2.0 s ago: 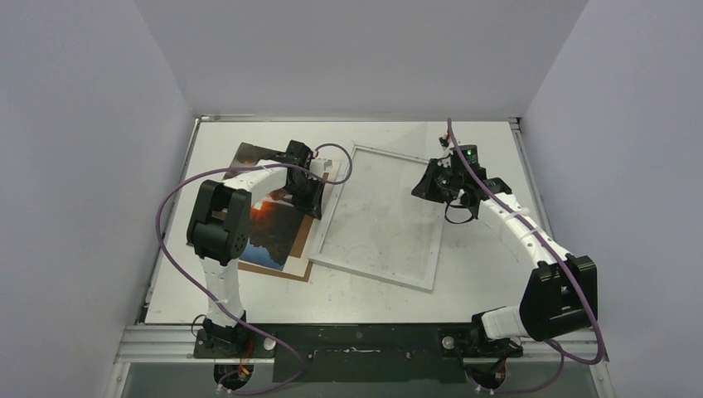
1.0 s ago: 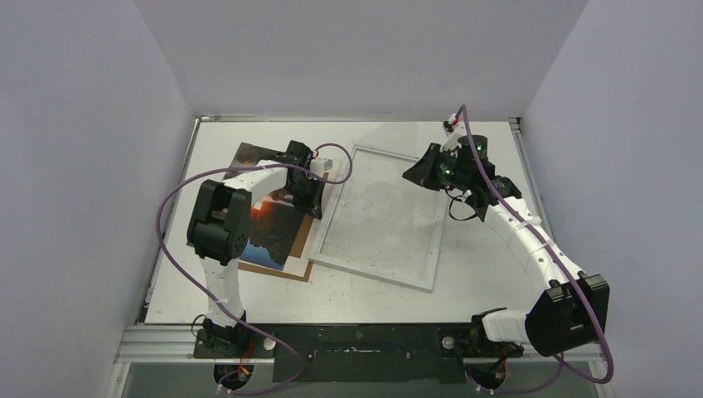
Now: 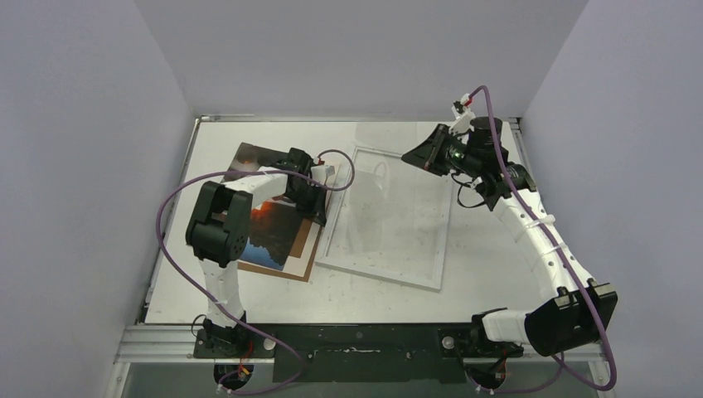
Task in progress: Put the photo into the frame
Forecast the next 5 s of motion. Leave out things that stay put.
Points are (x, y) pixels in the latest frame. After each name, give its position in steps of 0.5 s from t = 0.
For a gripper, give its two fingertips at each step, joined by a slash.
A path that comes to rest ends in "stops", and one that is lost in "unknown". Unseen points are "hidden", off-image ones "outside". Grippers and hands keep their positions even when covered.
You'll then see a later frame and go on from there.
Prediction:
clear plastic sheet: (370, 187) (369, 185) (377, 194) (386, 203) (388, 205) (390, 207) stops
robot's left gripper: (325, 223)/(327, 224) (301, 199)/(308, 199) (301, 200)/(309, 200) (312, 210)/(319, 211) (321, 218)/(326, 219) stops
robot's right gripper: (403, 157)/(405, 157) (395, 151)/(396, 151) (400, 174)/(401, 175) (414, 185)/(415, 186) (421, 186)/(422, 187) (425, 189)/(426, 190) (426, 196)/(427, 197) (427, 199)/(428, 200) stops

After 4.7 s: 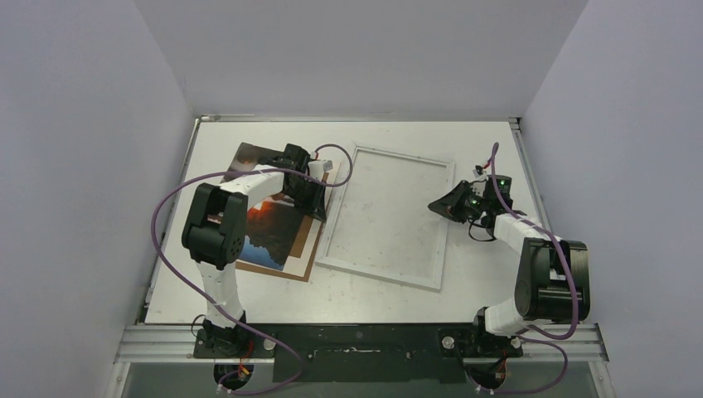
robot's right gripper: (430, 206)/(431, 207) (429, 199)/(430, 200) (428, 200)/(429, 202) (428, 199)/(429, 201) (428, 198)/(429, 199) (426, 202)/(427, 203) (422, 202)/(433, 209) (417, 196)/(444, 208) (420, 194)/(448, 205) (409, 193)/(439, 202) (410, 200)/(440, 208)

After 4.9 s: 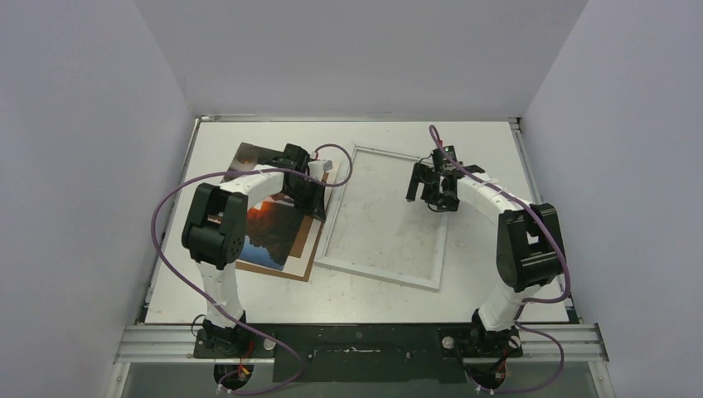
robot's left gripper: (324, 219)/(326, 219) (324, 218)/(326, 219) (324, 218)/(326, 219) (324, 218)/(326, 219) (324, 218)/(326, 219) (323, 218)/(325, 218) (322, 218)/(324, 218) (322, 218)/(324, 218) (322, 218)/(324, 218) (311, 208)/(314, 208) (219, 182)/(230, 180)
robot's right gripper: (410, 199)/(439, 207) (413, 197)/(442, 206) (413, 200)/(442, 209) (411, 204)/(440, 212) (408, 218)/(438, 226) (406, 185)/(435, 193) (416, 182)/(444, 192) (416, 182)/(444, 191) (416, 181)/(444, 191) (393, 167)/(422, 174) (287, 202)/(317, 198)

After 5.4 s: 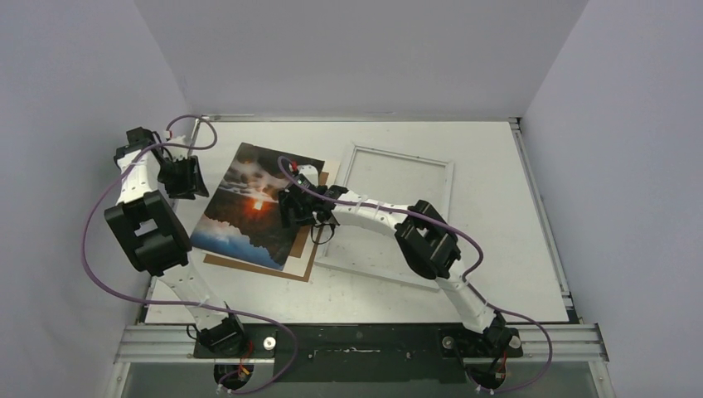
clear plastic sheet: (390, 212) (399, 211) (403, 210) stops
white picture frame: (391, 213) (400, 211) (403, 210) stops
robot's left gripper: (197, 197)/(208, 194) (199, 207)/(216, 202) (202, 210)/(217, 206) (210, 219)/(220, 217) (218, 222)/(227, 220) (218, 218)/(227, 215) (234, 212)/(243, 211) (229, 215)/(238, 213) stops
robot's right gripper: (286, 221)/(314, 217) (298, 220)/(327, 218) (301, 218)/(330, 216) (288, 213)/(316, 215) (286, 211)/(312, 216) (297, 207)/(325, 212) (306, 179)/(333, 184) (317, 187)/(344, 192) (318, 190)/(345, 196) (312, 194)/(339, 201) (308, 195)/(333, 205)

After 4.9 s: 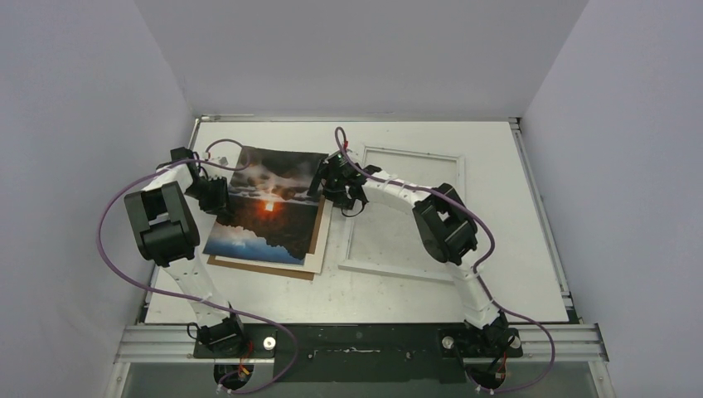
sunset photo: (268, 203) (269, 200) (271, 202) (268, 200) (268, 200) (268, 201) (266, 198) (254, 196) (234, 200) (227, 203) (227, 203)
cream mat border: (281, 207) (280, 205) (279, 206) (276, 204) (277, 204) (278, 204) (276, 200) (284, 169) (296, 152) (343, 146) (392, 170)
robot's left gripper: (231, 215)/(234, 214) (231, 215)/(234, 214) (231, 215)/(234, 214) (231, 215)/(234, 214) (231, 214)/(234, 214) (231, 214)/(234, 214) (229, 215)/(237, 213) (219, 205)/(233, 201) (221, 220)/(235, 216) (229, 224)/(242, 221) (255, 214)/(269, 213)
robot's right gripper: (308, 194)/(333, 204) (305, 189)/(330, 200) (308, 192)/(328, 208) (310, 178)/(321, 198) (308, 173)/(316, 193) (303, 177)/(314, 195) (307, 185)/(309, 187) (285, 138)/(288, 138) (306, 145)/(308, 145) (357, 123)/(359, 123) (415, 149)/(417, 150)

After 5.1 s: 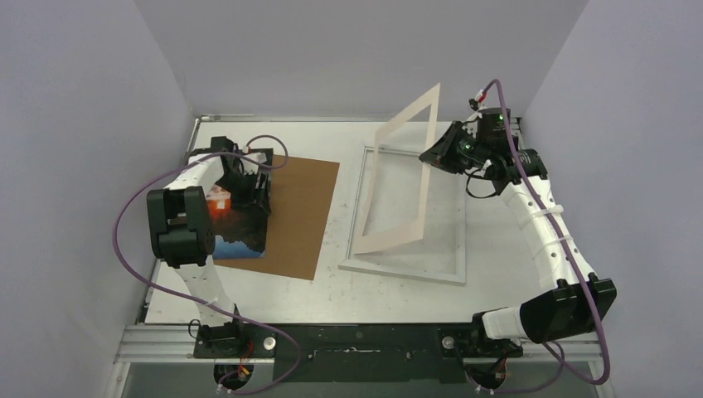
cream mat border: (399, 178) (403, 188) (406, 196) (407, 200) (409, 204) stops
robot's left gripper: (256, 213)/(270, 212) (258, 212)/(272, 212) (258, 212)/(272, 211) (258, 211)/(272, 211) (258, 211)/(272, 211) (258, 211)/(272, 211) (258, 211)/(272, 211) (228, 190)/(244, 189) (174, 208)/(193, 208) (190, 232)/(206, 233) (206, 233)/(222, 235)
robot's right gripper: (420, 157)/(422, 158) (433, 173)/(435, 174) (435, 179)/(438, 181) (439, 187)/(448, 190) (437, 188)/(455, 194) (429, 192)/(461, 199) (433, 191)/(464, 198) (356, 189)/(387, 191) (294, 215)/(324, 212) (295, 221)/(324, 218) (301, 224)/(329, 222)

